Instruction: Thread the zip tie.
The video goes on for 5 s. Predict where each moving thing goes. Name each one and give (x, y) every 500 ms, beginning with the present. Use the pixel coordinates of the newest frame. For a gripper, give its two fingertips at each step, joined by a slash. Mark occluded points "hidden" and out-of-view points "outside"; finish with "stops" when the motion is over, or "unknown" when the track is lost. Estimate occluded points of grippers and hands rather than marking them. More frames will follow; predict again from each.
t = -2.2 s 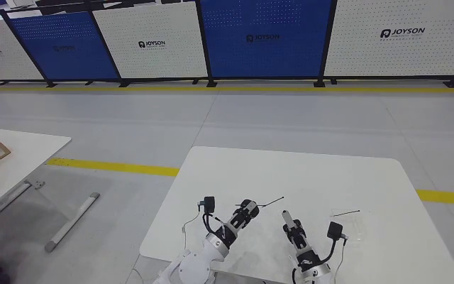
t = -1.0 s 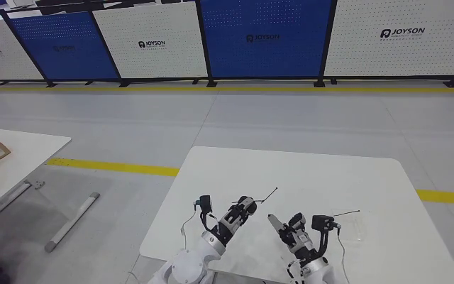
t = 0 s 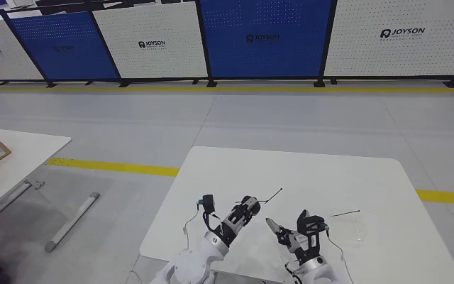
black zip tie: (251, 201) (254, 203) (257, 205) (260, 208) stops
black zip tie: (274, 196) (277, 198) (281, 201) (284, 205) (286, 208) (287, 208) (282, 209) (286, 207) (288, 207) (288, 207) (284, 210)
robot's left gripper: (256, 195)/(256, 195) (259, 197)/(259, 196) (262, 199)/(262, 199) (266, 203)/(266, 203) stops
robot's right gripper: (266, 218)/(302, 211) (267, 216)/(304, 209) (267, 210)/(285, 205) (267, 211)/(281, 206) (266, 211)/(278, 207) (266, 211)/(280, 206) (274, 208)/(275, 208) (272, 210)/(272, 209) (269, 211)/(281, 206) (269, 210)/(281, 206) (275, 208)/(276, 208)

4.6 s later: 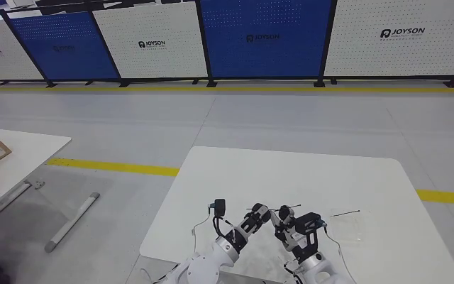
black zip tie: (288, 207) (283, 211) (284, 209) (286, 208) (288, 208) (289, 209) (284, 210) (284, 211) (282, 213) (278, 216) (277, 218)
robot's right gripper: (268, 211)/(281, 206) (275, 208)/(275, 208) (273, 209)/(273, 209) (269, 211)/(279, 207) (267, 212)/(282, 207) (272, 210)/(280, 207) (275, 209)/(275, 209) stops

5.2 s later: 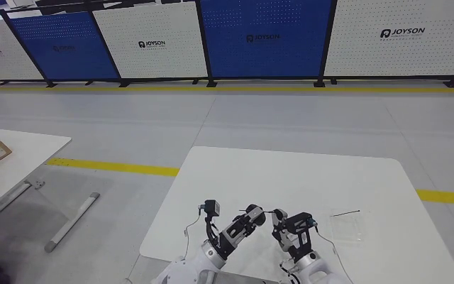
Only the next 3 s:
black zip tie: (256, 211) (244, 201) (241, 199) (236, 197) (227, 192) (224, 191) (221, 189)
black zip tie: (277, 218) (255, 207) (250, 203) (245, 201) (236, 196) (232, 193) (229, 191)
robot's left gripper: (262, 205)/(262, 205) (248, 194)/(248, 194) (246, 193)/(246, 193) (242, 191)/(242, 191) (225, 184)/(225, 184) (221, 182)/(221, 182) (221, 182)/(221, 182)
robot's right gripper: (272, 210)/(272, 210) (273, 221)/(301, 212) (300, 230)/(332, 223) (311, 228)/(338, 222) (395, 213)/(401, 224) (391, 210)/(398, 224) (391, 210)/(398, 224)

